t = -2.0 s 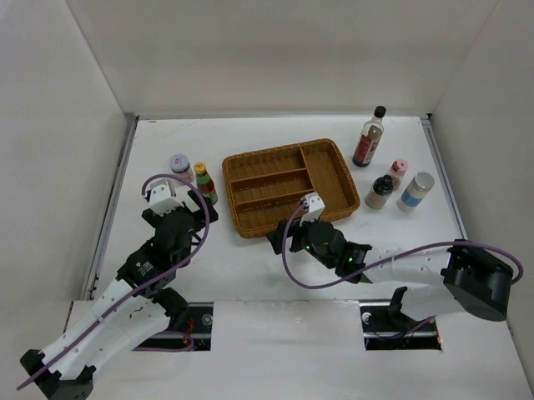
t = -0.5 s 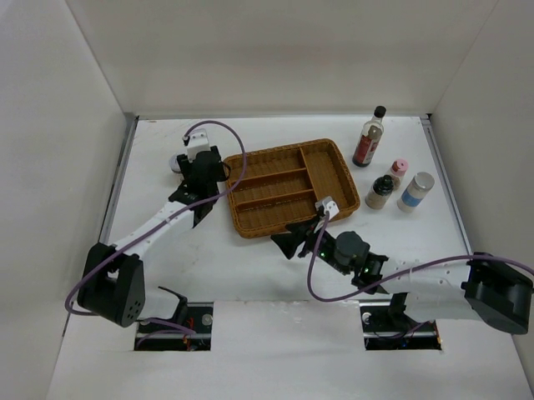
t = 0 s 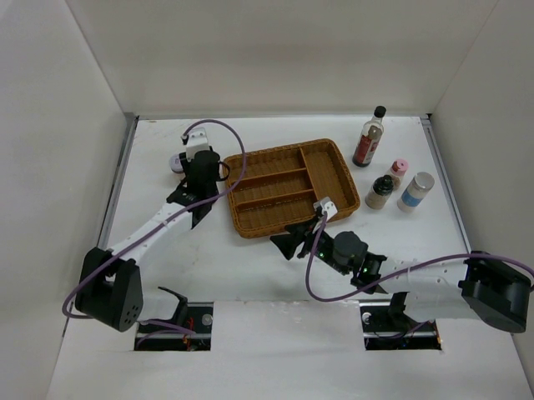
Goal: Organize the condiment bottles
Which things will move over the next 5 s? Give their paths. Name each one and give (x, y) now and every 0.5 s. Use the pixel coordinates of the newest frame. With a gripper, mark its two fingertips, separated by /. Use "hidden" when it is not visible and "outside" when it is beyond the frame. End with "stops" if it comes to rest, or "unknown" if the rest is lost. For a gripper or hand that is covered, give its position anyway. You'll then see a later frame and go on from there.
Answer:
robot's left gripper: (195, 166)/(205, 164) (204, 131)/(214, 128) (232, 134)/(241, 133) (236, 141)/(246, 139) (218, 145)/(247, 140) (170, 165)/(194, 151) (167, 167)/(188, 155) (171, 173)/(187, 164) (208, 172)/(227, 166) (233, 179)/(252, 176) (239, 186)/(259, 184)
robot's right gripper: (270, 236)/(284, 227) (273, 230)/(287, 222) (275, 228)/(288, 220) (276, 226)/(290, 219) (277, 224)/(292, 217) (277, 223)/(293, 216) (276, 224)/(294, 215) (278, 223)/(295, 214) (285, 220)/(302, 212) stops

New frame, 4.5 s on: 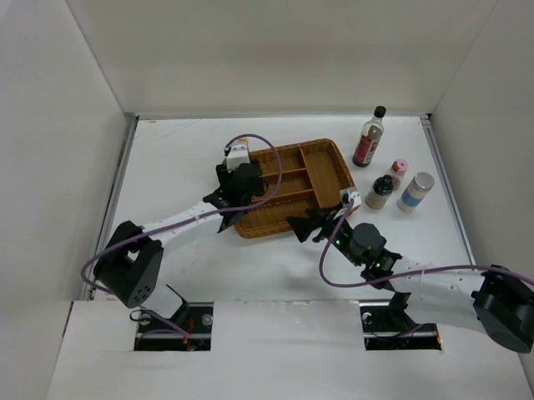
tall red-labeled bottle: (369, 138) (369, 138) (369, 138) (369, 138) (369, 138) (364, 138) (336, 147) (286, 182) (264, 196) (254, 201) (253, 202)
robot's left gripper: (234, 179)/(253, 177) (238, 185)/(260, 183) (225, 179)/(255, 174) (180, 207)/(206, 194) (189, 215)/(213, 202) stops
robot's right gripper: (287, 216)/(304, 210) (288, 218)/(305, 211) (302, 206)/(304, 205) (361, 121)/(386, 129) (363, 112)/(387, 119) (371, 117)/(382, 119) (329, 120)/(340, 120) (268, 159)/(278, 155) (253, 165)/(263, 161) (236, 176)/(251, 169) (247, 172)/(274, 161)

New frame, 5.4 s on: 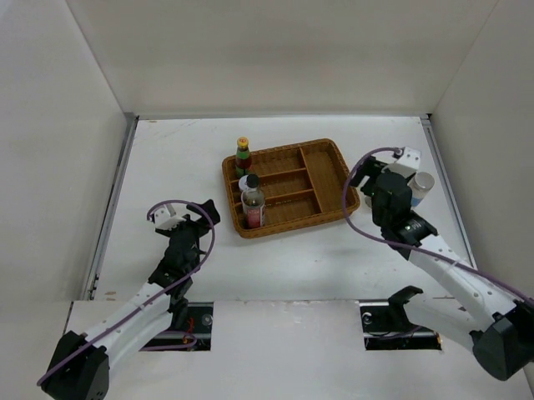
black-capped spice shaker: (380, 192) (380, 192) (378, 188) (346, 162) (322, 148) stops
blue-labeled silver-lidded shaker: (416, 192) (416, 192) (416, 192) (416, 192) hidden hidden hidden (415, 192) (412, 192) (356, 158) (333, 162)
robot's right gripper: (359, 165)/(383, 173) (375, 183)/(400, 195) (376, 174)/(393, 182) (340, 130)/(360, 135) (318, 135)/(335, 137) (314, 137)/(337, 139) (412, 149)/(439, 168) (415, 173)/(440, 189) (417, 177)/(433, 189) (358, 140)/(379, 146) (328, 146)/(347, 148)

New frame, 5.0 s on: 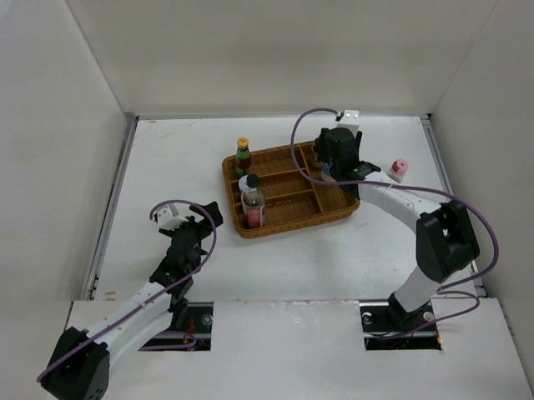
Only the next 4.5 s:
pink-capped spice shaker: (396, 174) (396, 174) (396, 174) hidden (396, 174) (393, 174) hidden (334, 190) stops
robot's left gripper: (192, 215)/(214, 202) (191, 215)/(214, 202) (192, 215)/(214, 202) (191, 215)/(214, 201) (192, 215)/(214, 202) (192, 216)/(214, 202) (191, 214)/(213, 201) (189, 218)/(212, 204) (186, 219)/(210, 203) (170, 215)/(194, 195)
robot's right gripper: (327, 146)/(346, 148) (323, 145)/(341, 147) (322, 147)/(347, 150) (385, 128)/(411, 142) (392, 160)/(414, 171) (392, 161)/(406, 168) (343, 164)/(358, 168) (326, 180)/(346, 182) (358, 170)/(382, 182) (376, 183)/(392, 203)

